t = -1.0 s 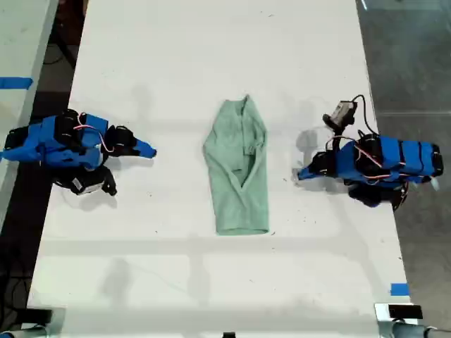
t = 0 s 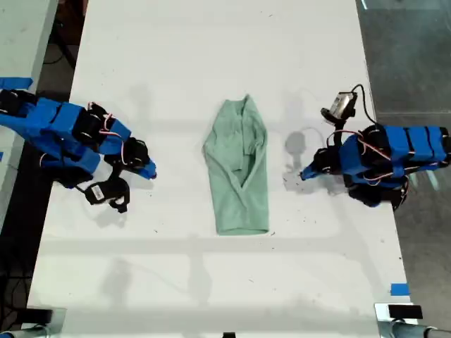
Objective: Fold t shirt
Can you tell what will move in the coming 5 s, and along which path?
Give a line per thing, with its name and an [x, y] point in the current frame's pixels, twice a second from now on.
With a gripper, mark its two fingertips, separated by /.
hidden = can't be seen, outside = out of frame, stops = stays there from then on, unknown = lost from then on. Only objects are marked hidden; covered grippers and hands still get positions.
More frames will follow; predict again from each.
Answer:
green t-shirt: [238, 167] [238, 167] [238, 167] [236, 167] [235, 167] [226, 180] [233, 156] [237, 149] stops
robot's left gripper: [157, 178]/[157, 178] [205, 211]/[210, 212] [215, 221]/[224, 225] [220, 223]/[220, 224] [215, 225]/[215, 225] [204, 227]/[204, 227] [216, 141]/[216, 141] [210, 132]/[212, 132] [202, 113]/[212, 112] [169, 129]/[169, 129] [162, 171]/[162, 171]
robot's right gripper: [303, 179]/[303, 179] [280, 198]/[268, 198] [278, 207]/[261, 209] [276, 212]/[261, 214] [264, 223]/[262, 223] [255, 220]/[254, 220] [248, 144]/[248, 144] [272, 133]/[269, 132] [287, 119]/[264, 114] [305, 148]/[303, 148] [304, 181]/[303, 181]

